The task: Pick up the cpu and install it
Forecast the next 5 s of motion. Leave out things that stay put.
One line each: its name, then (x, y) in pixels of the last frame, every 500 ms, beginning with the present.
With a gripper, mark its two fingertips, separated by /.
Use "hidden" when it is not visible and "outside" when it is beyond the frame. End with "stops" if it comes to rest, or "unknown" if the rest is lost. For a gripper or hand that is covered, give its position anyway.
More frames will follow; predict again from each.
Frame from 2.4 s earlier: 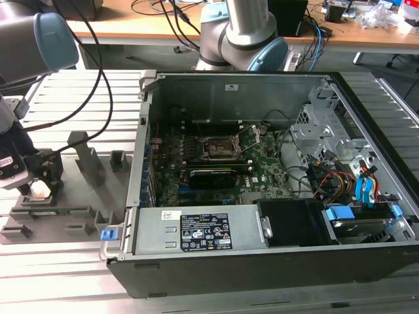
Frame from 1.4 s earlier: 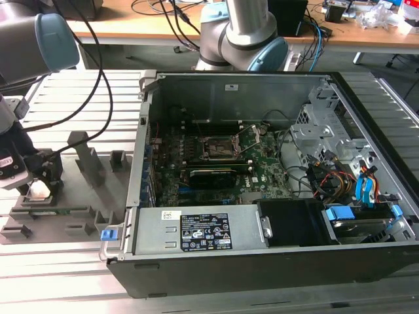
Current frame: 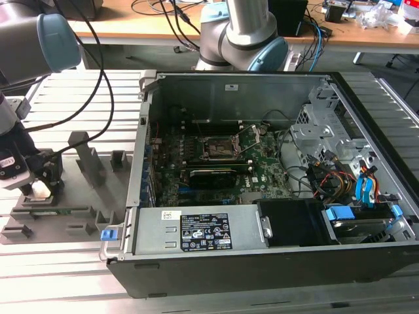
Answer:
square silver CPU chip: (40, 190) (40, 190) (39, 189) (37, 186) (35, 184) (33, 181) (29, 177) (27, 174) (24, 171) (22, 169) (19, 166)
gripper: (61, 195)/(39, 197) (61, 195)/(39, 197) (61, 195)/(39, 197) (59, 192)/(36, 194) (58, 190)/(35, 192) (56, 188)/(33, 190) (53, 184)/(30, 186) (51, 181)/(27, 183) (49, 178)/(25, 180) (48, 177)/(23, 179) (46, 174)/(21, 176)

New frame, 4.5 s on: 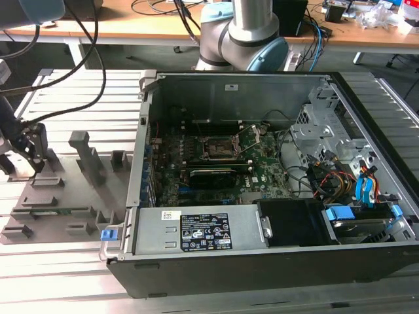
square silver CPU chip: (22, 169) (19, 166) (17, 163) (14, 159) (11, 154) (9, 149) (6, 143) (4, 137) (2, 130) (1, 125) (1, 118)
gripper: (48, 177)/(23, 179) (46, 174)/(21, 176) (44, 171)/(18, 173) (42, 168)/(16, 170) (40, 165)/(13, 166) (37, 161)/(11, 163) (34, 154)/(7, 156) (32, 147)/(4, 149) (30, 142)/(3, 144) (28, 136)/(0, 138) (25, 128)/outside

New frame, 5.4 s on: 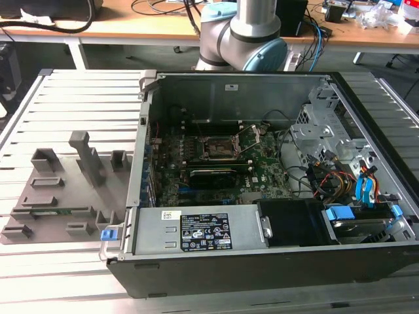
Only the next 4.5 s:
square silver CPU chip: (1, 112) hidden hidden hidden (17, 99) (37, 99) (56, 99) (70, 99) (85, 99) (101, 99)
gripper: (22, 122)/outside (17, 115)/outside (18, 114)/outside (31, 114)/(2, 116) (50, 114)/(20, 115) (66, 113)/(37, 115) (84, 113)/(56, 114) (98, 112)/(70, 114) (111, 112)/(83, 114) (124, 112)/(96, 113)

